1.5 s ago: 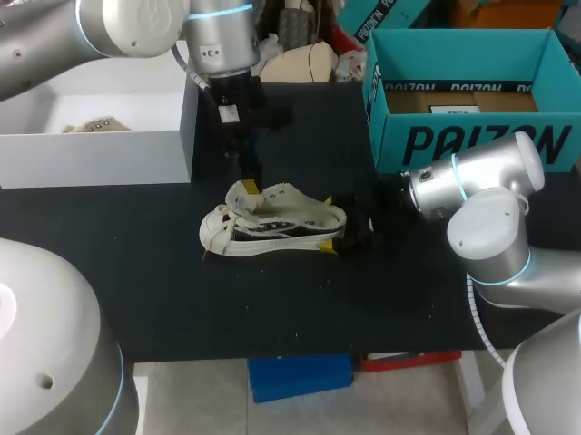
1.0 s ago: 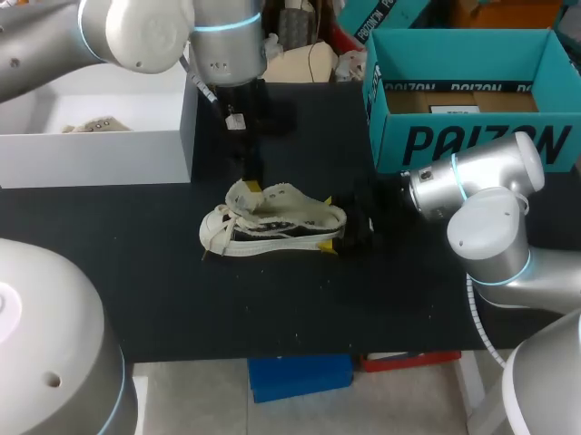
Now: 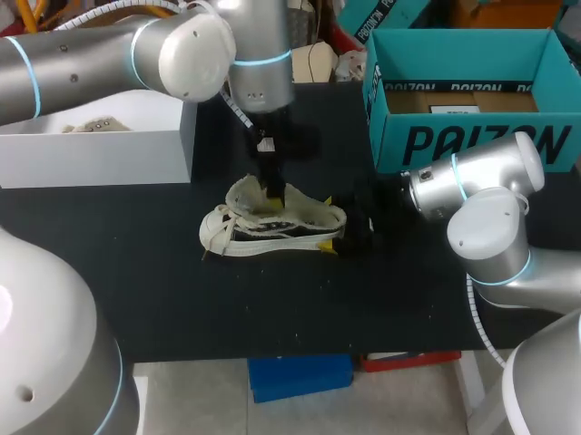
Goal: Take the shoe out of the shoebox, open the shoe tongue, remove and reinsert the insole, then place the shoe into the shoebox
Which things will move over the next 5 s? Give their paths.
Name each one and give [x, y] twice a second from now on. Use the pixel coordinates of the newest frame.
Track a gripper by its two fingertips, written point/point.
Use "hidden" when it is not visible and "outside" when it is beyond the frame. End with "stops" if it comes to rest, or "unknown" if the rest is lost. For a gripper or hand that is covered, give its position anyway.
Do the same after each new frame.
robot's left gripper: [280, 209]/[280, 209] [286, 222]/[286, 222] [290, 237]/[290, 237] [291, 244]/[291, 244] [290, 239]/[288, 247] [280, 235]/[280, 246] [281, 236]/[280, 247] [284, 230]/[284, 242] [280, 221]/[281, 233] [282, 227]/[282, 230] [281, 224]/[281, 226]

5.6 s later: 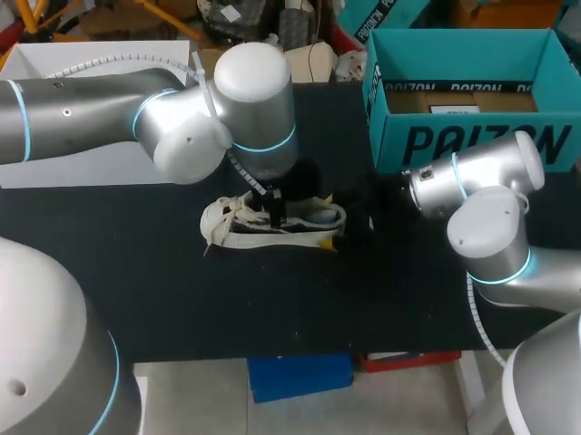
blue and white insole: [277, 223] [280, 219] [283, 219] [284, 219] [287, 216] [291, 213] [295, 203] [298, 189] [299, 178] [302, 166] [319, 149]
robot's left gripper: [281, 221]/[281, 223] [287, 216]/[287, 217] [295, 217]/[294, 231] [302, 208]/[301, 224] [320, 208]/[319, 219] [329, 210]/[329, 214] [336, 194]/[336, 198] [345, 169]/[345, 174] [332, 167]/[332, 171] [322, 138]/[323, 141] [332, 113]/[332, 116]

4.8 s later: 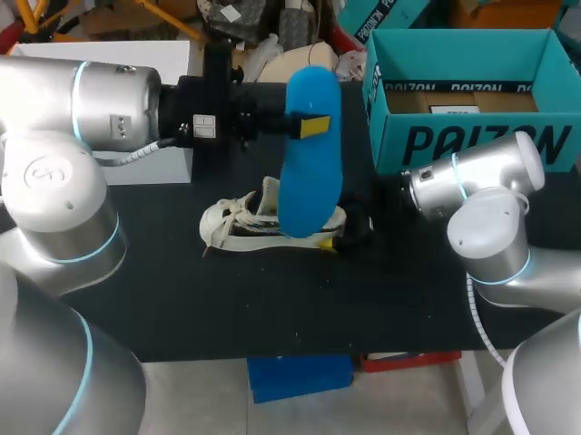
blue and white insole: [311, 155] [328, 138] [343, 118] [351, 106] stops
robot's left gripper: [328, 121]/[328, 123] [341, 98]/[340, 101] [360, 75]/[358, 78] [367, 62]/[365, 65] stops
robot's right gripper: [317, 245]/[318, 215] [317, 245]/[318, 215] [317, 245]/[318, 215] [317, 245]/[318, 215] [327, 251]/[329, 220] [325, 251]/[328, 217] [317, 243]/[318, 211] [314, 249]/[315, 216] [313, 251]/[314, 217] [310, 250]/[308, 214] [318, 250]/[318, 213]

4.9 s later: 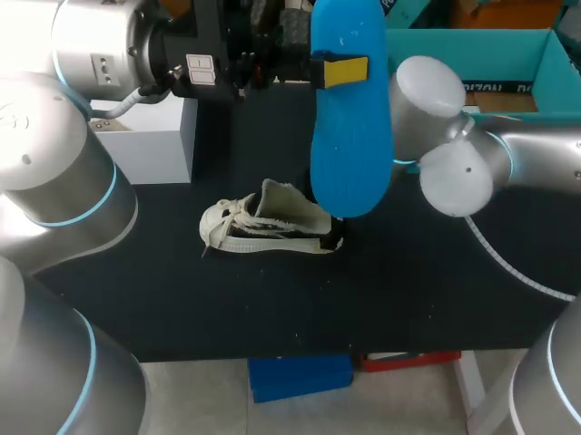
robot's right gripper: [316, 248]/[316, 211] [320, 251]/[321, 215] [322, 253]/[323, 218] [323, 255]/[325, 220] [334, 255]/[337, 221] [329, 232]/[332, 200] [309, 219]/[311, 188] [295, 216]/[297, 188] [293, 218]/[296, 203] [297, 214]/[297, 214] [297, 214]/[297, 214]

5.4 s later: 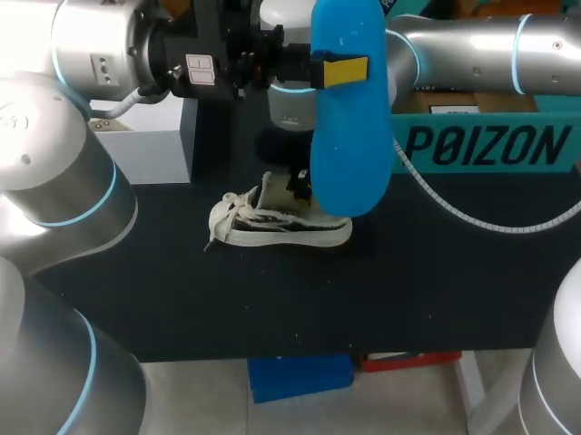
white and black sneaker: [280, 215] [292, 182] [301, 180] [304, 193] [304, 204] [303, 212] stops
robot's right gripper: [304, 206]/[304, 205] [321, 183]/[321, 182] [326, 186]/[326, 186] [328, 201]/[328, 201] [325, 211]/[325, 211] [316, 223]/[332, 224] [296, 200]/[339, 206] [306, 199]/[341, 202] [322, 179]/[348, 191] [331, 170]/[350, 187] [341, 160]/[350, 186]

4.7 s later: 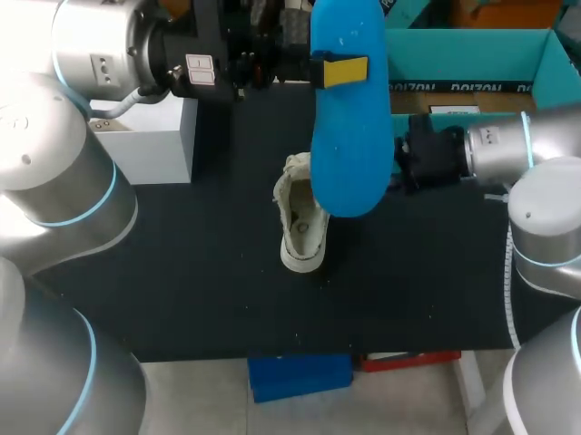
blue and white insole: [351, 106] [351, 106] [357, 109] [373, 146] [371, 161] [358, 196] [347, 225] [341, 226] [326, 236] [318, 252] [317, 254]
robot's left gripper: [366, 62]/[365, 65] [366, 62]/[365, 65] [375, 68]/[374, 72] [395, 135]/[395, 141] [395, 143]/[395, 149] [379, 193]/[379, 199] [363, 231]/[362, 237] [361, 233]/[360, 239] [336, 262]/[335, 266] [327, 280]/[327, 283] [328, 287]/[329, 290]
robot's right gripper: [335, 166]/[350, 187] [344, 157]/[350, 184] stops

